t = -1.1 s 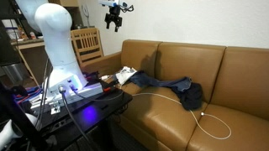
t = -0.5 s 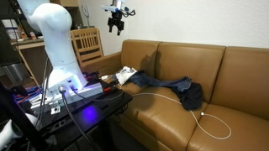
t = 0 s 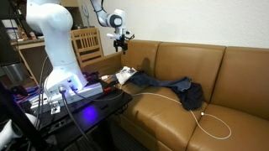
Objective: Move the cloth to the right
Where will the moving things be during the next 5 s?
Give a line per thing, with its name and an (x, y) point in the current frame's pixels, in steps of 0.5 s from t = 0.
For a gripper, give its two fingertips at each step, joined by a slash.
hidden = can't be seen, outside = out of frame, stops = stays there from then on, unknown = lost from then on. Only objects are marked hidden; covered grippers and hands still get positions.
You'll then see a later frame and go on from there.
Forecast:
white cloth: (125, 75) (125, 75) (125, 75) (125, 75) (125, 75) (125, 76) (124, 77) (124, 77) (124, 74) (124, 69) (125, 64)
black two-finger gripper: (117, 52)/(124, 54) (119, 50)/(126, 53) (122, 58)/(129, 61) (125, 68)/(131, 71) (126, 72)/(132, 75) (126, 75)/(132, 78) (126, 79)/(131, 81) (127, 78)/(128, 79) (124, 72)/(125, 73) (120, 62)/(122, 63) (120, 55)/(121, 55)

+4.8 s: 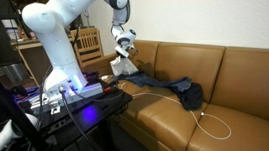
white cloth: (124, 67) (127, 61) (131, 59) (140, 58) (162, 65) (181, 73) (179, 82) (180, 91) (178, 97) (172, 99) (174, 100)
black two-finger gripper: (119, 57)/(121, 58) (121, 50)/(122, 51) (124, 45)/(126, 46) (136, 44)/(138, 45) (157, 46)/(159, 46) (175, 49)/(178, 49) (176, 59)/(179, 59) (177, 72)/(179, 72) (174, 81)/(177, 81) (163, 89)/(165, 88) (160, 91)/(163, 91)

